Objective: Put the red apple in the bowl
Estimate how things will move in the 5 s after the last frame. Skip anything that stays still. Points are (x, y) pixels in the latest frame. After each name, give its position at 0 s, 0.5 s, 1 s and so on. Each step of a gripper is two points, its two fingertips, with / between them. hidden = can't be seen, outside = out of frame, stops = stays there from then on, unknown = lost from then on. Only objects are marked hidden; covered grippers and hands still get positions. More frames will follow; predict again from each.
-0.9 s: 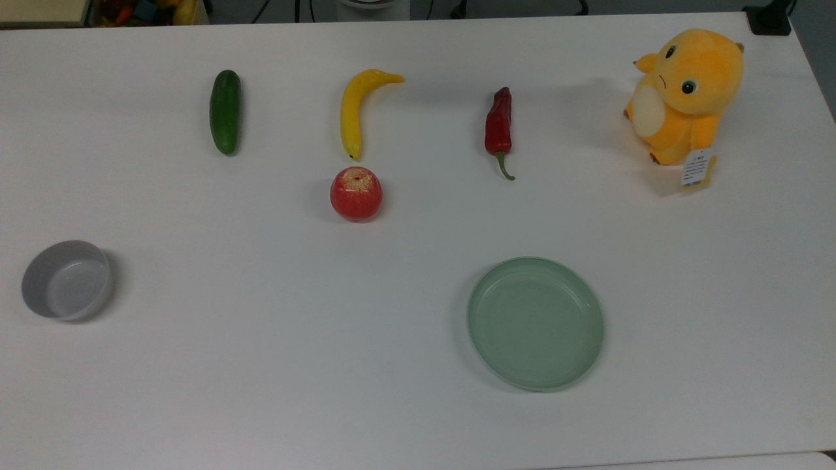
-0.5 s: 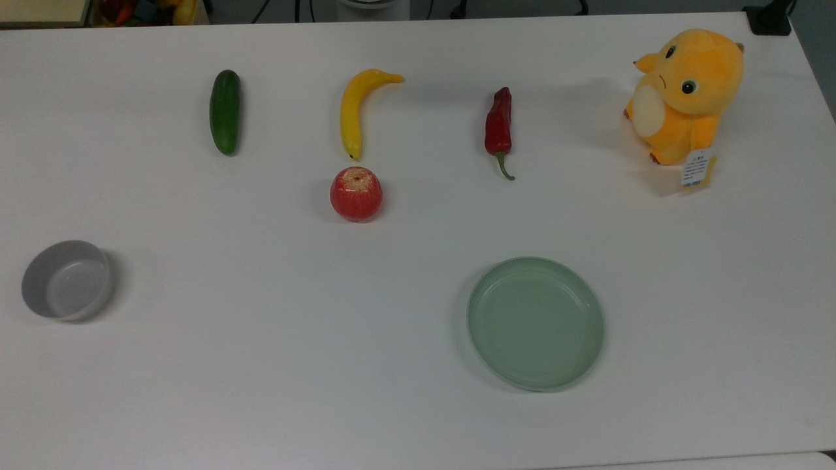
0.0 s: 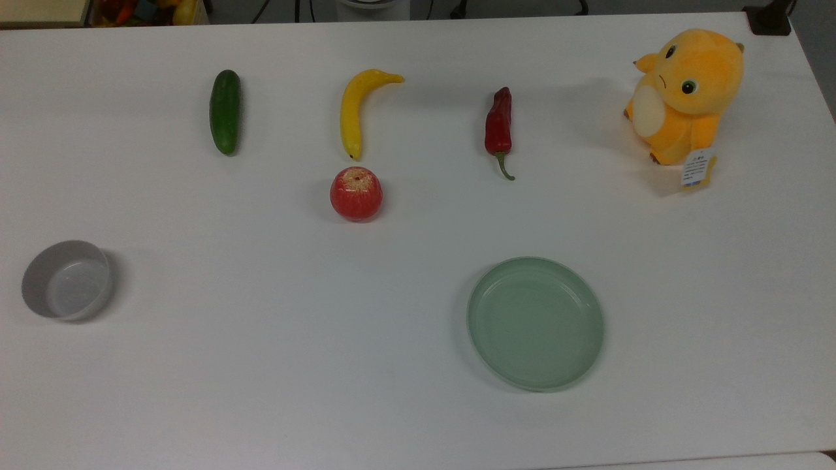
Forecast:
red apple: (355, 193) (355, 193) (355, 193) (355, 193) (355, 193) (355, 193) (353, 195) (343, 195) (302, 198) (216, 207) (134, 233)
black robot gripper: outside (310, 44)/(389, 41) (302, 127)/(375, 124) (309, 169)/(375, 166) (316, 180)/(379, 176) (326, 188)/(388, 183) (324, 199)/(382, 193) (315, 200)/(371, 196) (272, 201)/(332, 201) (184, 206)/(249, 216) (103, 228)/(167, 245)

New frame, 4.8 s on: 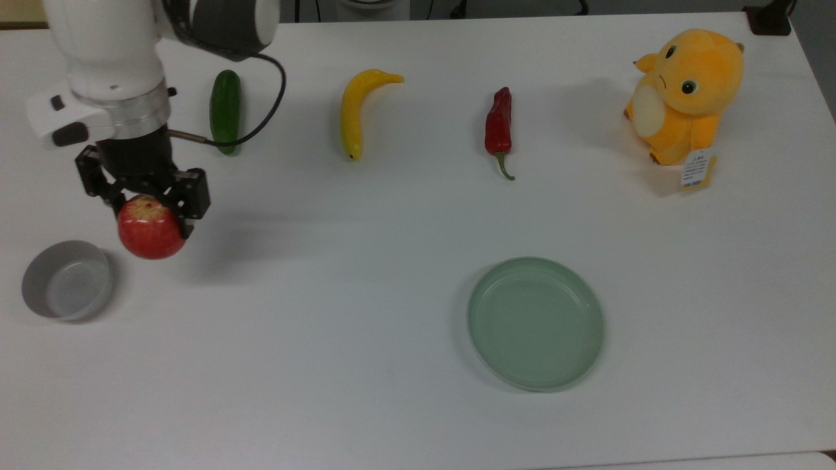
red apple: (151, 226) (100, 246) (61, 261) (59, 265) (58, 272) (60, 277) (64, 285) stops
black robot gripper: (119, 222)/(184, 238) (70, 240)/(131, 259) (32, 254)/(91, 275) (31, 258)/(90, 280) (30, 264)/(89, 286) (30, 264)/(92, 287) (20, 258)/(90, 284) (19, 206)/(91, 231) (76, 79)/(152, 107) outside outside

